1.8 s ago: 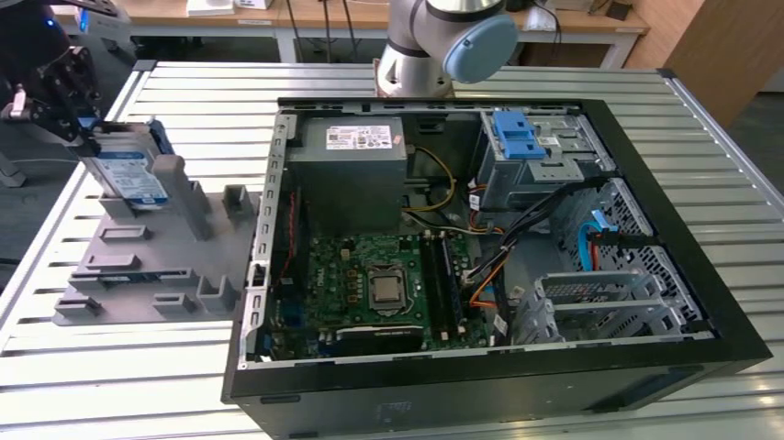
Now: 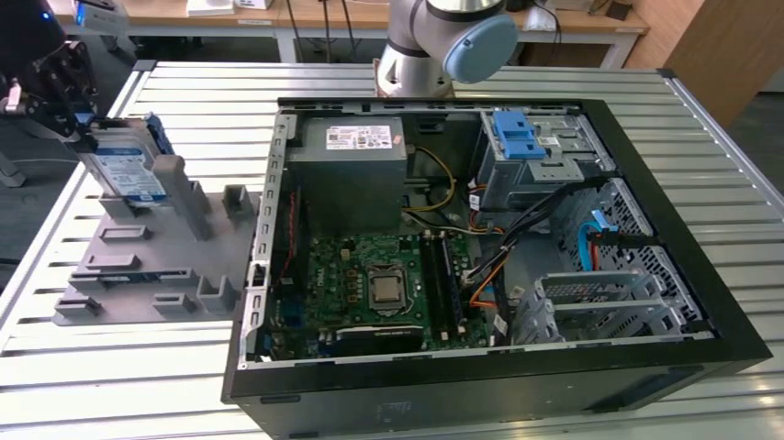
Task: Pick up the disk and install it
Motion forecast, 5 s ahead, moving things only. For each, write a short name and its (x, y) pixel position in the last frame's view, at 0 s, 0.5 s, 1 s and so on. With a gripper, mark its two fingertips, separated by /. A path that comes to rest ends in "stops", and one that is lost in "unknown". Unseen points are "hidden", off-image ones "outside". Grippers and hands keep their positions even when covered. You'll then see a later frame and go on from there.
hard disk in blue caddy: (130, 164) (129, 162) (128, 160) (127, 158) (126, 156) (126, 156) (126, 154) (125, 153) (123, 150) stops
gripper: (98, 140)/(89, 155) (96, 137)/(87, 152) (95, 135)/(86, 150) (94, 134)/(85, 149) (93, 133)/(84, 148) (92, 132)/(83, 147) (92, 131)/(83, 146) (90, 128)/(81, 143) (89, 127)/(80, 141) stops

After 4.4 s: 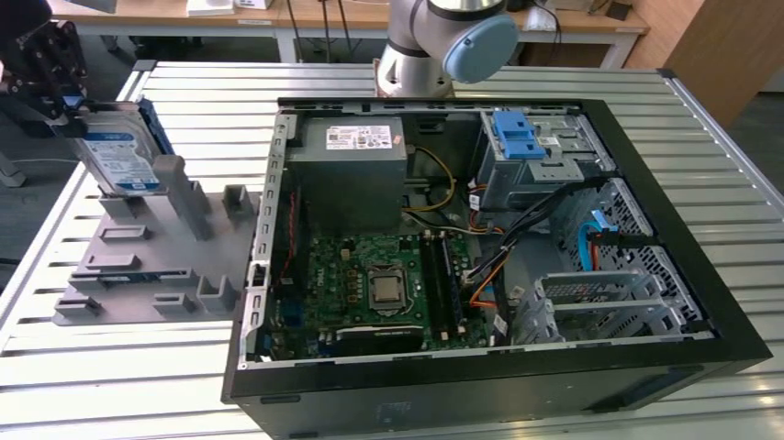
gripper: (88, 125)/(79, 140) (86, 123)/(77, 138) (86, 122)/(77, 137) (85, 121)/(76, 136) (83, 119)/(74, 134) (82, 117)/(73, 132) (81, 116)/(72, 131) stops

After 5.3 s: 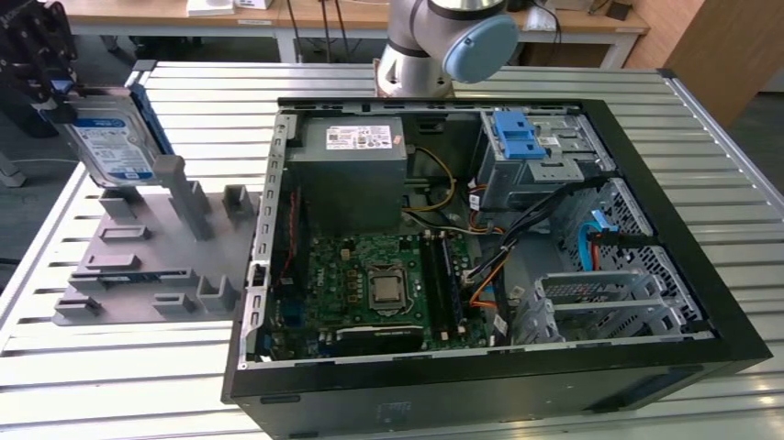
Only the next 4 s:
gripper: (78, 112)/(68, 126) (77, 110)/(67, 125) (76, 109)/(66, 124) (76, 108)/(66, 123) (75, 107)/(65, 122) (74, 106)/(64, 121) (72, 103)/(62, 118) (70, 100)/(60, 115) (69, 98)/(58, 113)

